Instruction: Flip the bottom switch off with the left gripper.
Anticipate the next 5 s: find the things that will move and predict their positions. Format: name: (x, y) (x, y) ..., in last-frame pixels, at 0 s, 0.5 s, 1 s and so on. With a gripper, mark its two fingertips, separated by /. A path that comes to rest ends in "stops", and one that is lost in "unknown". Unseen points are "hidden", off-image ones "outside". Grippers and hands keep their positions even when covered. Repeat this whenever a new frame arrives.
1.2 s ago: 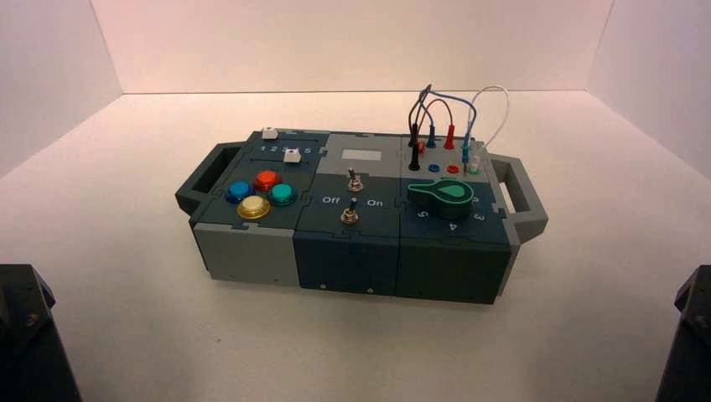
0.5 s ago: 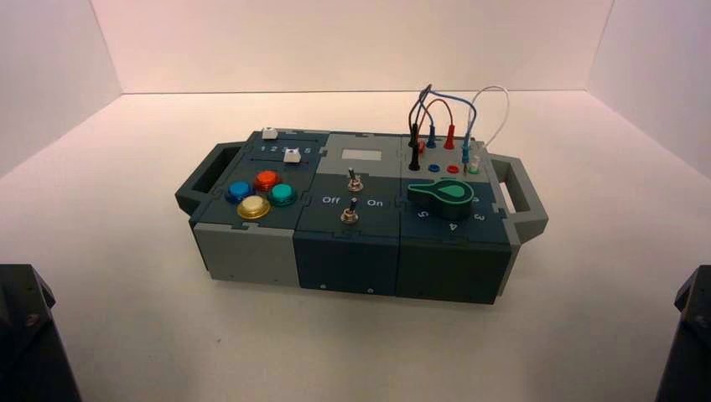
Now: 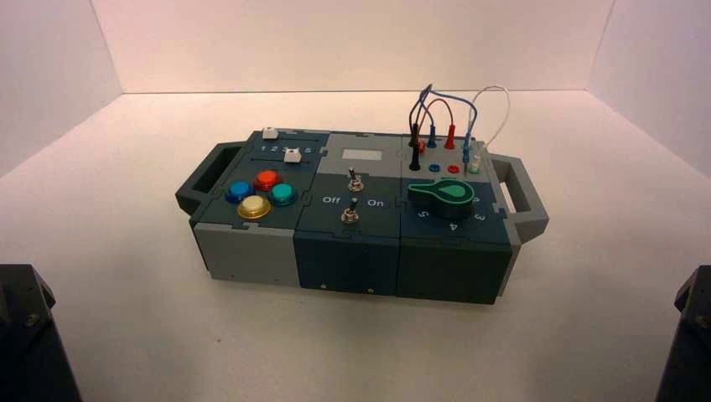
robot's left gripper: outside outside (233, 9)/(234, 9) (254, 26)/(254, 26) (301, 48)/(301, 48) (318, 55)/(319, 55) (357, 126)/(358, 126) (369, 138)/(369, 138) (372, 189)/(373, 189) (381, 191)/(382, 191) (377, 197)/(378, 197)
robot's right gripper: outside outside (613, 29)/(615, 29) (555, 98)/(556, 98) (521, 148)/(522, 148) (503, 177)/(504, 177) (495, 179)/(495, 179) (492, 175)/(493, 175) (488, 174)/(488, 174) stops

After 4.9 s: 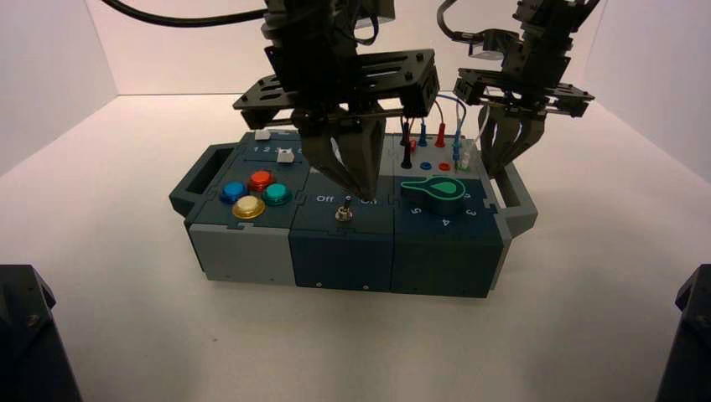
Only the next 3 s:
robot's left gripper: (378, 193)/(379, 193) (375, 208)/(376, 208) (367, 202)/(368, 202) (366, 206)/(367, 206) (359, 202)/(359, 202) (346, 200)/(346, 200) (354, 196)/(354, 196)

